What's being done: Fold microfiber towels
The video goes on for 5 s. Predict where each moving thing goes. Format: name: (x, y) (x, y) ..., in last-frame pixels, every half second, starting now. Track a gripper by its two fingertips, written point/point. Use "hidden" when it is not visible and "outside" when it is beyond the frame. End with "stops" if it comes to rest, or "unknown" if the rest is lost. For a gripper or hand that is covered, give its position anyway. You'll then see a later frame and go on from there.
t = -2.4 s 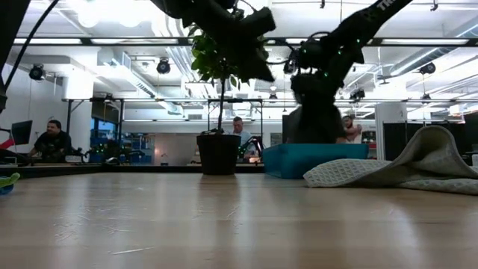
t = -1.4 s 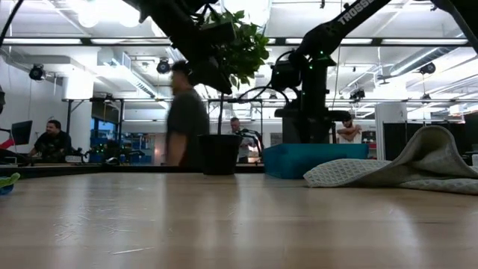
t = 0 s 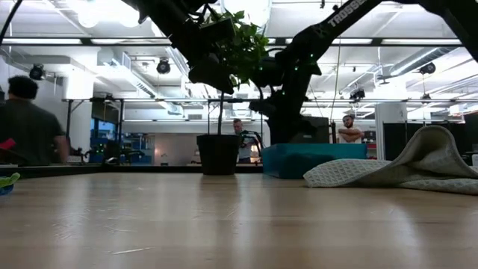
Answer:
robot's left gripper: (230, 86)/(230, 91) (229, 87)/(229, 91) (230, 87)/(230, 91) (230, 87)/(231, 91) (230, 87)/(231, 91) (232, 85)/(234, 89) (233, 85)/(234, 88) (234, 76)/(235, 78) (191, 13)/outside (69, 34)/(38, 5) (29, 147)/outside
robot's right gripper: (274, 153)/(274, 153) (270, 128)/(275, 130) (282, 163)/(282, 163) (275, 159)/(275, 159) (283, 140)/(283, 140) (279, 158)/(279, 159) (299, 161)/(299, 161) (306, 106)/(306, 106) (318, 23)/(318, 23) (333, 3)/(333, 3) outside

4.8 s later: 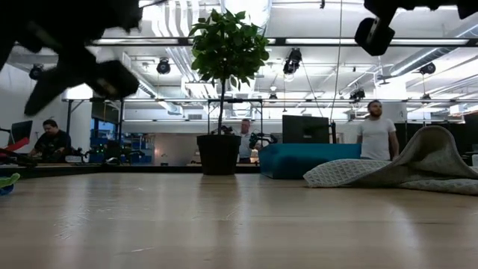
green microfiber towel: (7, 180) (7, 180) (2, 179) (21, 142) (39, 112) (58, 82) (61, 73) (61, 74) (55, 63) (54, 51) (63, 36)
blue microfiber towel: (5, 190) (5, 190) (4, 188) (10, 93) (31, 112) (51, 131) (57, 146) (64, 145) (53, 140) (42, 130) (46, 116)
robot's left gripper: (32, 112)/outside (20, 176)/outside outside (14, 72)/(13, 72) outside outside outside outside outside outside outside

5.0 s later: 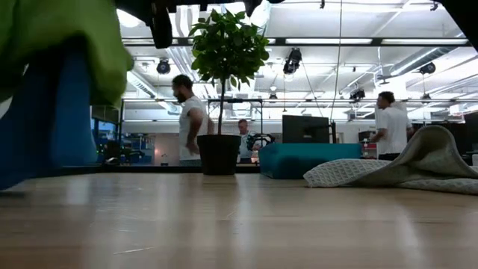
green microfiber towel: (63, 36) (60, 33) (82, 31) (139, 39) (191, 58) (243, 77) (245, 80) (265, 76) (276, 76) (270, 75) (262, 76)
blue microfiber towel: (46, 116) (58, 108) (50, 101) (38, 109) (57, 138) (77, 168) stops
robot's left gripper: outside outside outside outside outside outside outside outside outside (253, 44)/(243, 13) (249, 2)/outside

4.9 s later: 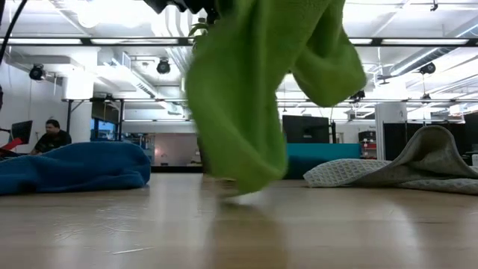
green microfiber towel: (261, 76) (265, 76) (263, 78) (270, 75) (260, 73) (230, 64) (200, 93) (228, 91) (255, 88) (282, 86) (356, 122)
robot's left gripper: (252, 5)/outside (240, 17)/outside (236, 22)/outside outside outside outside outside outside outside outside outside
robot's right gripper: outside outside outside outside outside outside (225, 39)/(225, 42) (239, 95)/(239, 97) (303, 42)/(303, 42) outside outside

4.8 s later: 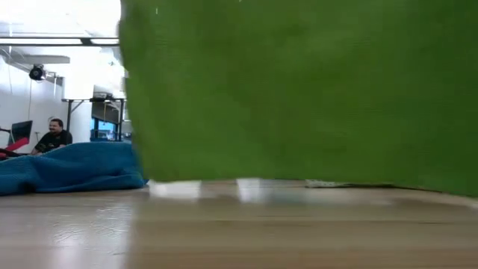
green microfiber towel: (306, 90) (429, 171) (445, 124) (414, 93) (399, 86) (361, 85) (302, 100) (272, 134) (243, 168) (243, 189) (243, 209)
robot's left gripper: outside outside outside outside (315, 73)/(324, 58) (256, 67)/(256, 67) outside outside (102, 92)/(102, 92) (131, 178)/(131, 178) (136, 185)/(136, 185)
robot's right gripper: outside outside outside outside outside outside outside outside (418, 75)/(418, 75) (372, 160)/(372, 160) (363, 165)/(362, 165)

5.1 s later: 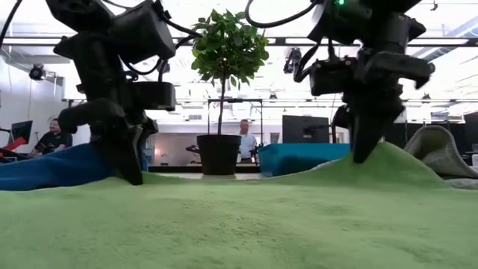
blue microfiber towel: (71, 170) (71, 170) (64, 170) (56, 170) (52, 170) stops
gray patterned towel: (409, 166) (409, 166) (417, 166) (426, 165) stops
robot's left gripper: (139, 183)/(138, 183) (138, 155)/(134, 157) (89, 178)/(85, 183) (99, 142)/(99, 148) (125, 60)/(114, 44) outside outside outside outside outside outside
robot's right gripper: (357, 162)/(355, 163) (358, 142)/(357, 145) (397, 177)/(397, 177) (362, 105)/(362, 105) outside outside outside outside outside outside outside

